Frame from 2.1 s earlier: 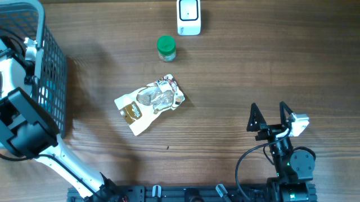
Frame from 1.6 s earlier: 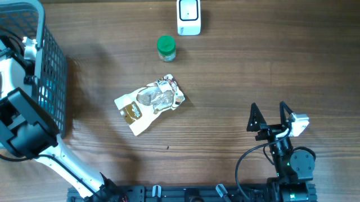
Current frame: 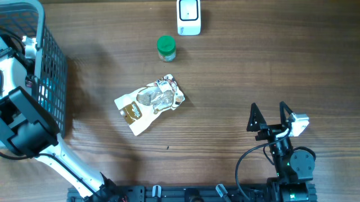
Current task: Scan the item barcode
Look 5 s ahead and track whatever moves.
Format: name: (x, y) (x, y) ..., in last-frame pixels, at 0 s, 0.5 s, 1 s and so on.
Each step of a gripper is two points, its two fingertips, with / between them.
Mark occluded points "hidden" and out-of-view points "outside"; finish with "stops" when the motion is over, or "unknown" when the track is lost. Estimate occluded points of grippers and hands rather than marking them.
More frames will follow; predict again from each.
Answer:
blue mouthwash bottle: hidden hidden hidden hidden hidden hidden hidden hidden (25, 72) (16, 64) (14, 59)
robot's left gripper: (46, 68)/(57, 68) (49, 67)/(52, 67) (38, 61)/(43, 62) (28, 70)/(56, 72) (36, 74)/(62, 79) (46, 75)/(65, 80) (49, 75)/(64, 79) (41, 67)/(57, 71) (23, 55)/(42, 59) (3, 43)/(27, 47) outside/(24, 37)

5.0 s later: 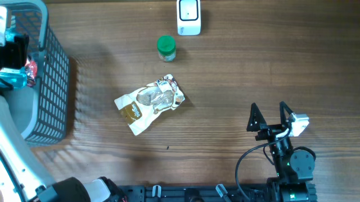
blue mouthwash bottle: (13, 60) (30, 50) (69, 43) (132, 57) (184, 72) (191, 90) (191, 94) (195, 99) stops
robot's left gripper: outside/(24, 38) (16, 25)/(41, 32) (71, 14)/(90, 26) (157, 26)/(168, 44) (200, 59)/(206, 72) (206, 78)/(212, 89) (201, 81)/(208, 93) (207, 84)/(217, 101) outside (7, 46)/(37, 40) (15, 56)/(43, 60)

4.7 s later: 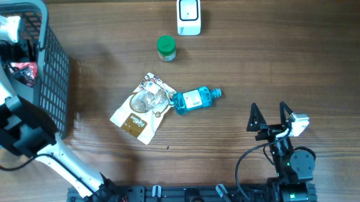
black and red wrapper: (26, 73) (24, 72) (23, 71) (22, 70) (22, 70) (15, 55) (3, 30) (83, 29) (195, 60) (219, 84) (217, 75)
robot's left gripper: (21, 53)/(48, 52) (21, 60)/(47, 65) (29, 60)/(53, 65) (30, 64)/(52, 68) (42, 63)/(43, 63) (46, 66)/(46, 66) outside (82, 20)/(82, 20) (197, 52)/(197, 53) (223, 80)/(223, 80) (213, 67)/(221, 84)

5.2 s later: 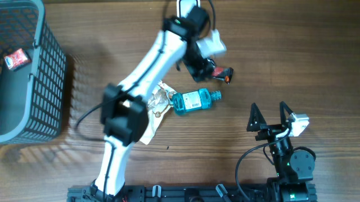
small red tissue pack: (17, 59) (17, 59) (17, 59) (16, 58) (15, 57) (15, 57) (15, 57) (15, 57) (14, 57) hidden (45, 54)
robot's left gripper: (193, 52)/(206, 73) outside/(1, 16) outside/(16, 44) outside/(20, 57) (6, 77)/(30, 63) (5, 72)/(30, 60) (8, 70)/(32, 59) (15, 66)/(27, 61) (19, 69)/(26, 65) outside (84, 54)/(88, 54)

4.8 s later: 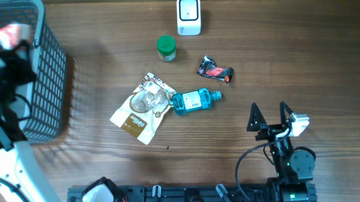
small red tissue pack: (13, 36) (91, 80) (169, 124) (201, 143) stops
robot's left gripper: (25, 47)/(29, 46) (154, 90)/(157, 91) (188, 124)/(194, 127) (181, 100)/(203, 111) (138, 40)/(169, 48) (71, 45)/(107, 41) (62, 59)/(96, 51) (62, 61)/(97, 53) (63, 64)/(97, 56) stops
robot's right gripper: (254, 104)/(280, 102) (254, 104)/(280, 102) (255, 103)/(279, 103) (248, 111)/(269, 110) (244, 115)/(265, 121) (209, 132)/(219, 134) (188, 144)/(188, 144) (191, 143)/(191, 143) (191, 149)/(191, 149) (186, 148)/(191, 149) (186, 144)/(191, 139)

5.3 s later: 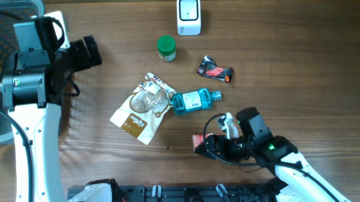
small red tissue pack: (202, 144) (202, 144) hidden hidden hidden hidden hidden (171, 103) (168, 97) (180, 121) (184, 122)
robot's left gripper: (60, 54)/(94, 45) (41, 18)/(79, 8) (17, 11)/outside (17, 12)/outside (17, 12)/outside (17, 12)/outside (17, 12)/outside (18, 14)/outside (19, 15)/(59, 1) (36, 50)/(74, 40) (37, 54)/(75, 43)
robot's right gripper: (196, 150)/(213, 153) (204, 137)/(230, 137) (191, 143)/(218, 142) (199, 142)/(211, 141) (191, 145)/(216, 144) (196, 147)/(213, 147) (190, 145)/(206, 142) (167, 104)/(184, 99) (154, 104)/(171, 90) (178, 144)/(181, 119) (178, 141)/(174, 115)

